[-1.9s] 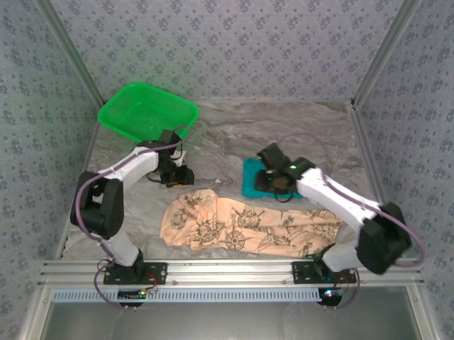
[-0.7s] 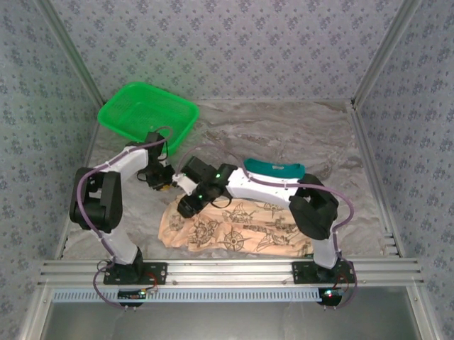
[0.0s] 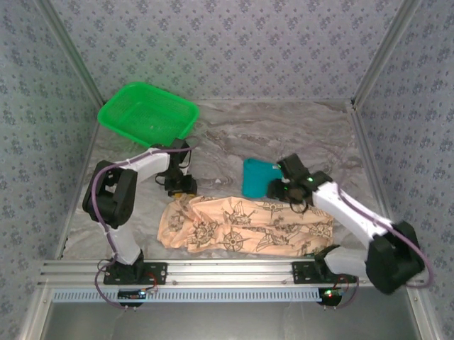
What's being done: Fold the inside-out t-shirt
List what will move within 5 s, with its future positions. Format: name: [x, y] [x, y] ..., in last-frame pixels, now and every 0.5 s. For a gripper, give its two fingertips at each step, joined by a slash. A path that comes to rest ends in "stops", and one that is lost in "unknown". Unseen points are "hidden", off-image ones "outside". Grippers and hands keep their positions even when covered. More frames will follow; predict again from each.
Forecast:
robot's left gripper: [182, 197]/[193, 196] [178, 199]/[178, 199] [157, 200]/[163, 196] [172, 203]/[183, 199] [178, 205]/[180, 204] [158, 197]/[170, 193] [179, 220]/[191, 217] [181, 217]/[181, 217] [171, 215]/[175, 214] [176, 219]/[184, 216] [177, 219]/[185, 216]
robot's right gripper: [270, 193]/[283, 196] [319, 218]/[320, 219] [327, 217]/[330, 221] [269, 192]/[279, 193] [245, 214]/[253, 212] [231, 214]/[240, 208] [215, 240]/[221, 230] [219, 238]/[219, 238] [228, 245]/[231, 239] [204, 234]/[208, 225] [190, 249]/[190, 238]

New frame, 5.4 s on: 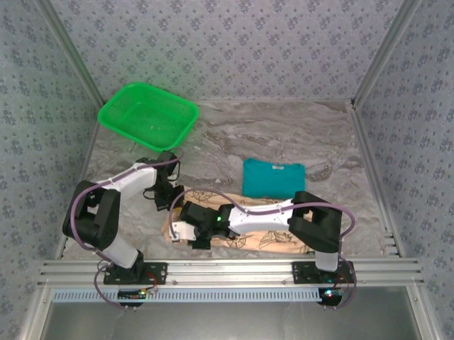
peach printed t-shirt: [245, 223] [244, 223] [243, 224] [242, 224] [236, 223] [233, 222] [233, 222] [233, 222] [233, 222] [233, 219] [232, 211]
folded teal t-shirt: [274, 179] [274, 179] [274, 179] [274, 179] [274, 179] [275, 171] [280, 152] [284, 141] [286, 136] [285, 135] [284, 132]
robot's left gripper: [180, 210]/[180, 209] [168, 208]/[179, 205] [169, 200]/[179, 197] [178, 205]/[187, 202] [165, 210]/[175, 206] [163, 198]/[174, 194] [162, 204]/[173, 199] [161, 211]/[173, 205] [177, 192]/[190, 191] [178, 196]/[190, 198] [176, 215]/[188, 216]
robot's right gripper: [189, 240]/[189, 240] [183, 239]/[182, 238] [202, 211]/[207, 200] [267, 208]/[276, 210] [282, 204]/[292, 208] [265, 179]/[277, 180] [273, 148]/[283, 149] [278, 136]/[289, 137] [309, 173]/[320, 179] [304, 213]/[308, 217] [289, 161]/[294, 164]

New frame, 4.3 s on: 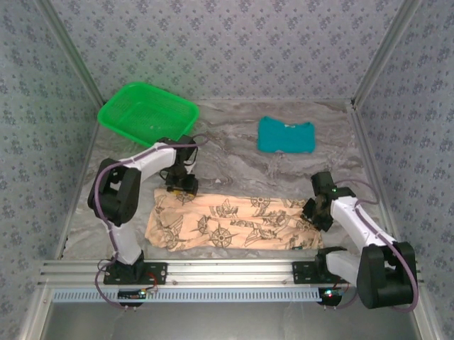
peach printed t-shirt: [233, 222] [232, 214] [232, 206] [234, 204] [236, 202] [238, 200] [241, 197] [252, 184] [259, 177] [265, 173] [267, 175]
robot's left gripper: [179, 194]/[191, 196] [173, 208]/[185, 209] [183, 211]/[196, 211] [166, 217]/[178, 211] [167, 235]/[179, 229] [174, 236]/[174, 236] [181, 218]/[181, 218] [226, 162]/[227, 162] [248, 144]/[248, 144] [256, 142]/[266, 132] [227, 160]/[240, 156]
robot's right gripper: [306, 220]/[312, 224] [297, 182]/[301, 184] [277, 147]/[285, 149] [205, 211]/[216, 200] [198, 266]/[202, 247] [208, 255]/[208, 254] [223, 232]/[223, 231] [262, 189]/[262, 188] [282, 167]/[283, 167] [296, 160]/[298, 160] [298, 156]/[309, 160]

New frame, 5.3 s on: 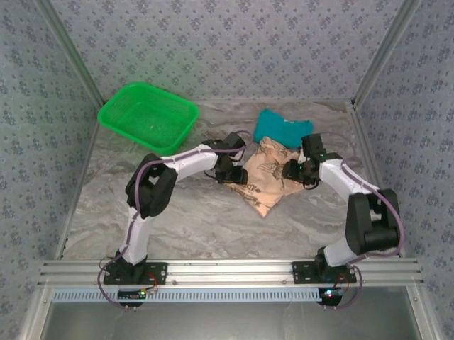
peach printed t-shirt: [266, 176] [242, 199] [235, 208] [235, 208] [242, 196] [242, 196] [241, 196] [241, 196] [240, 199] [235, 210] [235, 210]
robot's left gripper: [231, 184]/[243, 184] [209, 226]/[222, 229] [189, 179]/[210, 183] [208, 166]/[221, 178] [212, 155]/[222, 168] [215, 155]/[228, 160] [207, 200]/[222, 197] [212, 209]/[222, 208] [216, 207]/[216, 207] [196, 204]/[212, 198] [201, 185]/[215, 181]
robot's right gripper: [285, 174]/[295, 177] [255, 199]/[264, 197] [260, 174]/[272, 171] [254, 177]/[264, 172] [261, 164]/[274, 163] [267, 172]/[281, 173] [258, 206]/[270, 209] [254, 214]/[262, 216] [258, 216]/[259, 216] [266, 198]/[278, 203] [253, 180]/[265, 183]

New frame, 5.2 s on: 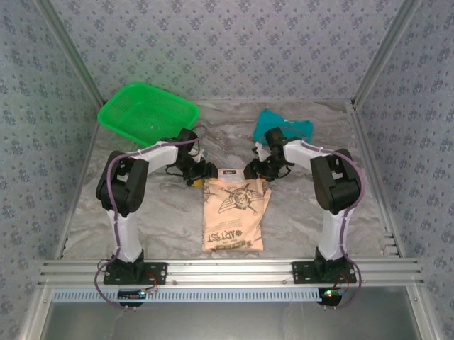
peach printed t-shirt: [235, 210] [231, 214] [230, 188] [228, 168] [227, 199] [229, 195] [229, 193] [229, 193] [229, 193] stops
robot's left gripper: [204, 184]/[217, 180] [209, 184]/[215, 182] [216, 169]/[216, 169] [216, 141]/[217, 141] [208, 210]/[208, 210] [211, 188]/[211, 189] [211, 183]/[212, 184] [194, 171]/[208, 172] [208, 182]/[217, 183] [201, 197]/[210, 198] [184, 170]/[200, 172]
robot's right gripper: [245, 179]/[255, 181] [241, 184]/[244, 185] [242, 170]/[243, 170] [240, 131]/[240, 131] [246, 209]/[247, 209] [246, 192]/[247, 191] [244, 186]/[245, 186] [243, 183]/[250, 182] [240, 170]/[245, 169] [233, 189]/[234, 189] [234, 167]/[246, 162]

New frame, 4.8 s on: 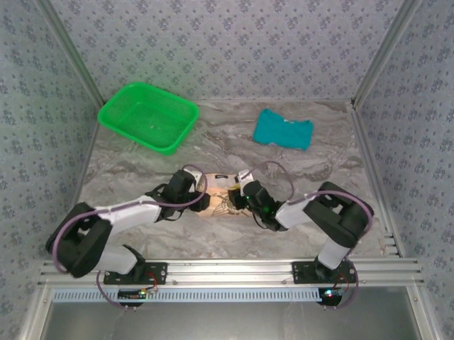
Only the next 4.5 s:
peach printed t-shirt: [228, 196] [228, 196] [228, 196] [228, 195] [229, 182] [247, 159] [274, 133] [285, 124] [285, 126] [285, 128]
robot's left gripper: [197, 197]/[207, 199] [160, 145]/[183, 145] [190, 192]/[208, 187] [200, 195]/[212, 190] [214, 184]/[215, 184] [237, 139]/[238, 139] [264, 113]/[265, 113] [261, 114]/[270, 115] [230, 112]/[249, 114] [155, 147]/[180, 145]
robot's right gripper: [231, 189]/[235, 187] [256, 136]/[276, 132] [253, 191]/[269, 194] [246, 195]/[257, 200] [240, 187]/[241, 187] [269, 154]/[270, 154] [298, 126]/[298, 126] [302, 130]/[303, 130] [300, 125]/[317, 134] [298, 152]/[322, 154]

